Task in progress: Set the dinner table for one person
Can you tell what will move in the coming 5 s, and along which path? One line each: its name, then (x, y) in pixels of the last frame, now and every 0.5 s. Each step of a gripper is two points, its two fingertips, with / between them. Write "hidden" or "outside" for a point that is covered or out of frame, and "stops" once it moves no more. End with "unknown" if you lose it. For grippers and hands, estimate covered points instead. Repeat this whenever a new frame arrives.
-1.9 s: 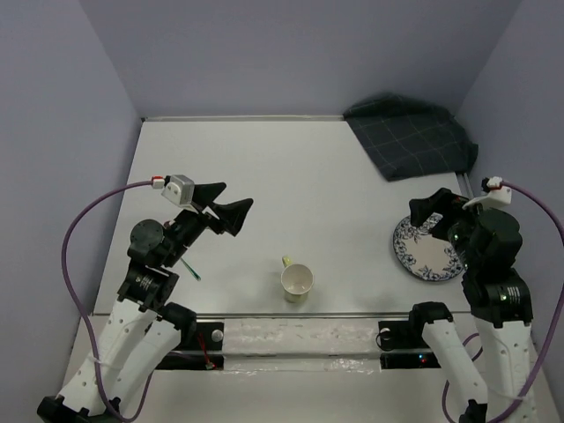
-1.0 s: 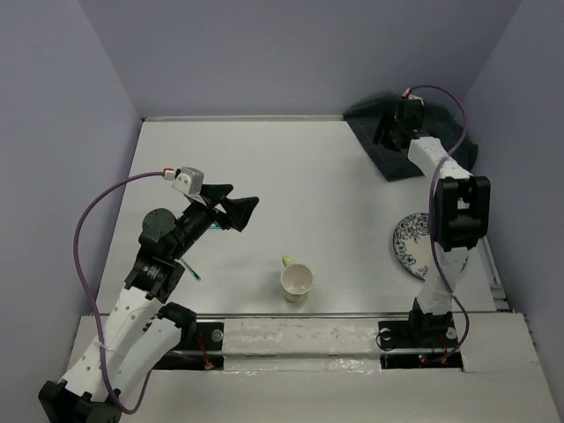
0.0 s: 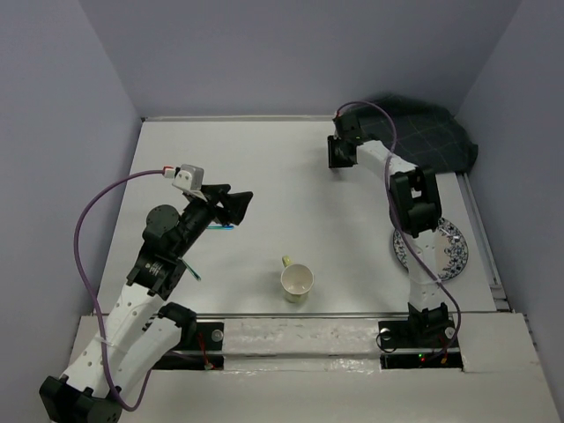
dark checked cloth placemat: (411, 137) (411, 137) (403, 143) (346, 179) (351, 182) (352, 182) (352, 182) (349, 182) (317, 181) (301, 181) (301, 179)
robot's left gripper: (230, 185)/(251, 192) (230, 185)/(251, 192) (232, 186)/(252, 192) (229, 188)/(247, 188) (253, 175)/(266, 173) (267, 162)/(279, 160) (272, 163)/(278, 162) (275, 160)/(275, 160) (239, 150)/(239, 150) (241, 151)/(241, 151) (234, 142)/(234, 142)
robot's right gripper: (334, 165)/(340, 165) (371, 161)/(383, 159) (356, 166)/(356, 166) (325, 208)/(335, 205) (324, 203)/(336, 201) (333, 213)/(343, 212) (332, 215)/(342, 214) (329, 219)/(342, 218) (341, 222)/(357, 225) (345, 201)/(360, 207) (358, 176)/(358, 176)

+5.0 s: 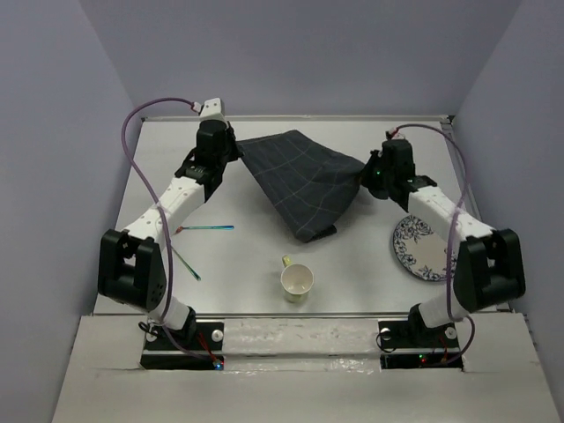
dark checked cloth placemat: (301, 179) (305, 188) (305, 191) (298, 179) (298, 179) (299, 179) (299, 179) (299, 179) (301, 184) (304, 135) (308, 139)
robot's left gripper: (234, 142)/(234, 142) (231, 148)/(231, 148) (234, 158)/(234, 158) (235, 163)/(235, 163) (238, 160)/(238, 160) (240, 159)/(240, 159) (240, 160)/(240, 160) (224, 147)/(224, 147) (199, 110)/(199, 110) (207, 98)/(207, 98) (226, 155)/(226, 155)
robot's right gripper: (358, 176)/(358, 176) (347, 160)/(371, 165) (349, 211)/(354, 213) (334, 170)/(350, 174) (350, 220)/(363, 225) (350, 215)/(361, 220) (354, 216)/(354, 216) (378, 177)/(378, 177) (416, 123)/(416, 123) (398, 102)/(398, 102) (387, 151)/(387, 151)

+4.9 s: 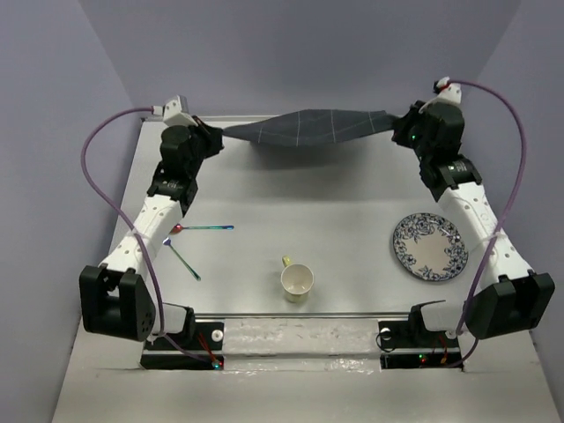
dark checked cloth placemat: (308, 129) (306, 181) (305, 189) (303, 193) stops
pale green mug: (296, 281) (296, 281) (296, 281) (296, 281) (296, 281) (296, 281) (296, 281) (297, 276) (299, 267) (334, 179) (354, 149)
robot's left gripper: (219, 129)/(219, 129) (231, 201)/(231, 201) (229, 215)/(229, 215) (223, 222)/(231, 217) (211, 188)/(232, 178) (227, 183)/(254, 190) (216, 187)/(246, 193) (210, 186)/(240, 191) (209, 186)/(239, 191) (208, 186)/(238, 191) (214, 188)/(244, 195)
robot's right gripper: (396, 122)/(396, 122) (377, 215)/(377, 215) (378, 225)/(378, 225) (377, 229)/(377, 229) (371, 218)/(383, 225) (365, 226)/(378, 231) (310, 260)/(327, 254) (301, 274)/(318, 267) (312, 257)/(312, 257) (367, 152)/(367, 152) (370, 149)/(370, 149)

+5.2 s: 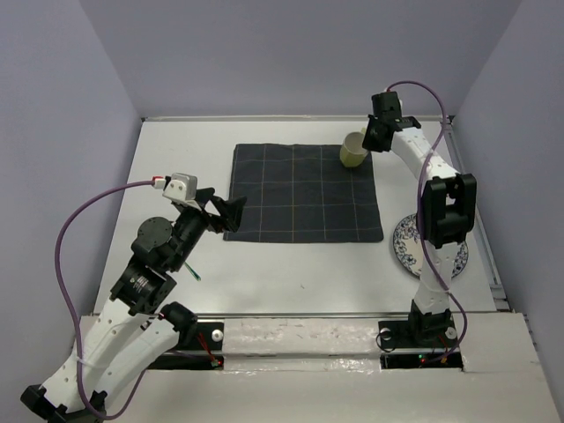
blue floral plate: (430, 247) (430, 247) (430, 247) (430, 247) (428, 242) (424, 229) (424, 220) (417, 196) (358, 175) (321, 189) (300, 190)
robot's left gripper: (214, 188)/(244, 196) (215, 188)/(245, 196) (216, 190)/(245, 201) (220, 196)/(248, 209) (222, 197)/(250, 212) (226, 197)/(254, 211) (227, 194)/(256, 205) (227, 192)/(256, 202) (215, 188)/(246, 194) (209, 186)/(240, 190) (210, 186)/(242, 190)
robot's right gripper: (370, 148)/(370, 148) (363, 146)/(378, 150) (423, 179)/(435, 190) (469, 251)/(475, 276) (439, 253)/(443, 273) (430, 253)/(430, 253) (435, 241)/(435, 242) (434, 218)/(434, 219) (390, 189)/(390, 189) (340, 203)/(340, 203) (324, 192)/(324, 192)

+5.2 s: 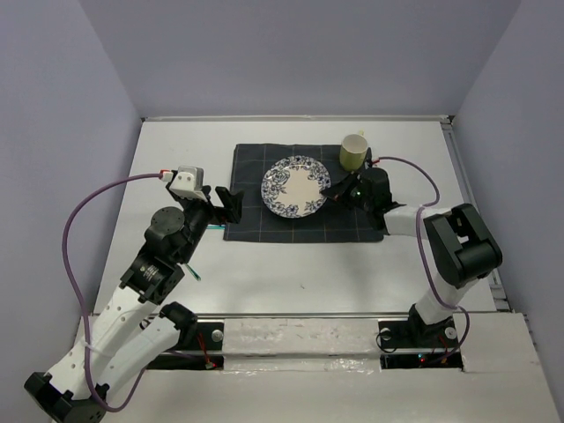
blue floral plate: (296, 187) (291, 188) (285, 192) stops
iridescent spoon: (197, 227) (197, 227) (197, 227) (197, 227) (197, 227) (197, 227) (197, 227) (199, 230) (203, 237) (234, 227) (281, 199)
robot's left gripper: (210, 186)/(241, 190) (211, 186)/(242, 190) (211, 186)/(242, 190) (204, 185)/(235, 186) (165, 185)/(197, 177) (147, 187)/(178, 176) (148, 187)/(179, 177) (148, 186)/(179, 177) (151, 187)/(182, 179) stops
robot's right gripper: (322, 191)/(322, 192) (318, 196)/(318, 196) (310, 199)/(310, 199) (308, 185)/(323, 196) (236, 198)/(244, 193) (195, 221)/(208, 207) (193, 238)/(202, 226) (194, 232)/(194, 232) (199, 236)/(199, 236) (202, 235)/(202, 235) (273, 201)/(273, 201)

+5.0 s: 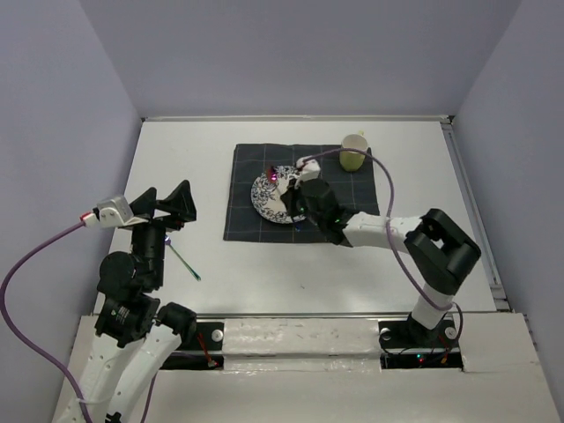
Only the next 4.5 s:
iridescent spoon: (284, 197) (324, 189) (331, 193) stops
iridescent fork: (178, 255) (178, 255) (178, 255) (178, 255) (178, 255) (178, 255) (177, 254) (176, 246) (193, 219) (232, 187)
robot's left gripper: (155, 186)/(186, 179) (165, 184)/(196, 178) (174, 183)/(205, 177) (185, 194)/(214, 185) (183, 230)/(210, 214) (176, 252)/(201, 234) (170, 261)/(183, 250) (168, 245)/(168, 245) (199, 201)/(199, 201) (229, 175)/(229, 175)
robot's right gripper: (281, 196)/(281, 196) (325, 185)/(325, 185) (333, 188)/(333, 188) (329, 188)/(339, 190) (322, 190)/(334, 190) (337, 203)/(351, 203) (338, 205)/(351, 204) (339, 205)/(352, 205) (342, 204)/(355, 204) (348, 207)/(362, 208)

